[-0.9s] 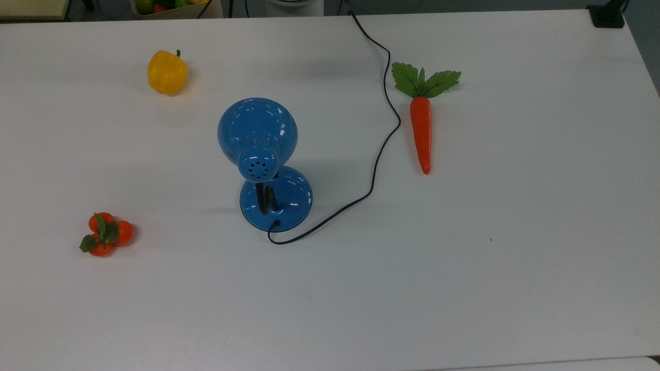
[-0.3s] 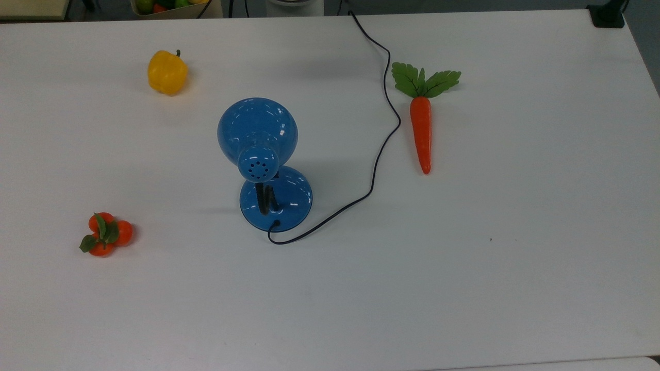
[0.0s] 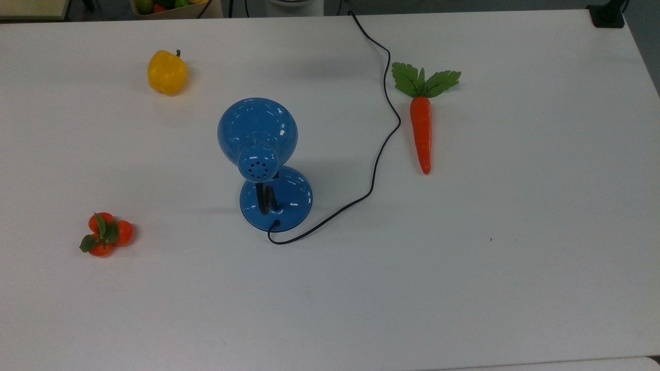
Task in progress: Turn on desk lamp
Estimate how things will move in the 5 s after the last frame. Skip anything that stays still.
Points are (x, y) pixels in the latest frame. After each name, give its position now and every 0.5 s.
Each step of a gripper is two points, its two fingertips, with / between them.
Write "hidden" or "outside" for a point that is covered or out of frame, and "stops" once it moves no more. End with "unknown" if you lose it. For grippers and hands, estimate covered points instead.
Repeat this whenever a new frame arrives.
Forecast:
black two-finger robot gripper: outside outside outside outside (254, 38)/(259, 38) (263, 92)/(267, 92) (267, 137)/(272, 137) (270, 159)/(274, 159) (271, 169)/(275, 169) (271, 173)/(275, 173) (272, 176)/(276, 176)

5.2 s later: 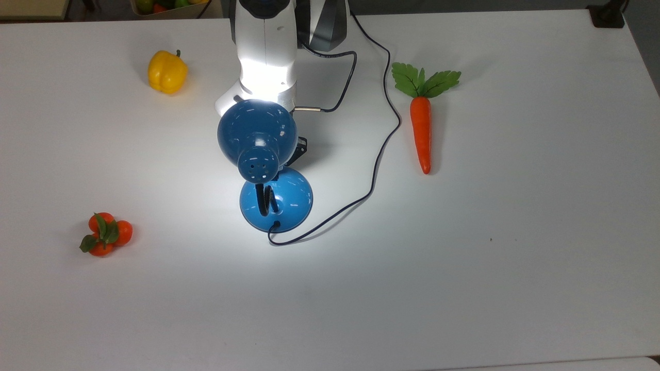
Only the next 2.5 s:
black two-finger robot gripper: (272, 177)/(276, 177) (272, 176)/(276, 176) (268, 142)/(272, 142) (263, 83)/(268, 83) (261, 42)/(266, 42) outside

